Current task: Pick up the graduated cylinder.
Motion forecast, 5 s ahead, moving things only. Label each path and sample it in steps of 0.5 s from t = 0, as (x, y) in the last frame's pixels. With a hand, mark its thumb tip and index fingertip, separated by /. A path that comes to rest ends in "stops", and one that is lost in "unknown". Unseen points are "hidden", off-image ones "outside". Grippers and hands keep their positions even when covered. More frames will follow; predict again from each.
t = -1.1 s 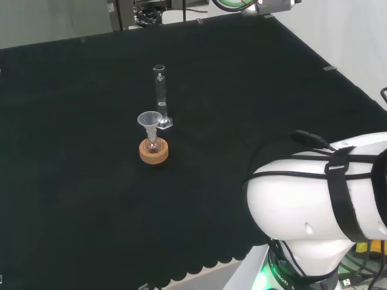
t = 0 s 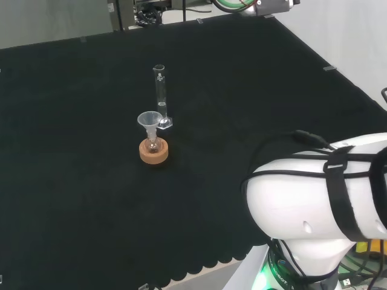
robot hand: outside outside (195, 4)/(197, 1) (192, 19)/(196, 4) (191, 34)/(196, 16) (193, 54)/(196, 36) (197, 45)/(197, 23) (189, 62)/(190, 39) (181, 78)/(182, 56) (174, 90)/(174, 67) (169, 93)/(167, 71)

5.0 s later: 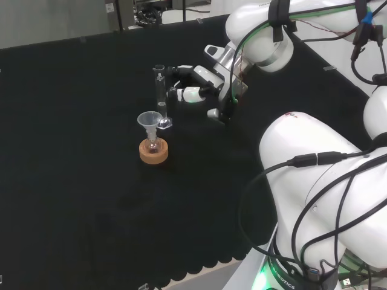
robot hand: (169, 93)/(167, 71) (165, 97)/(162, 72) (162, 99)/(160, 74) (159, 100)/(157, 75) (157, 101)/(154, 75) (155, 101)/(153, 75) (154, 101)/(152, 76) (152, 102)/(149, 77) (152, 102)/(149, 80) (153, 100)/(150, 80) (156, 94)/(153, 78)

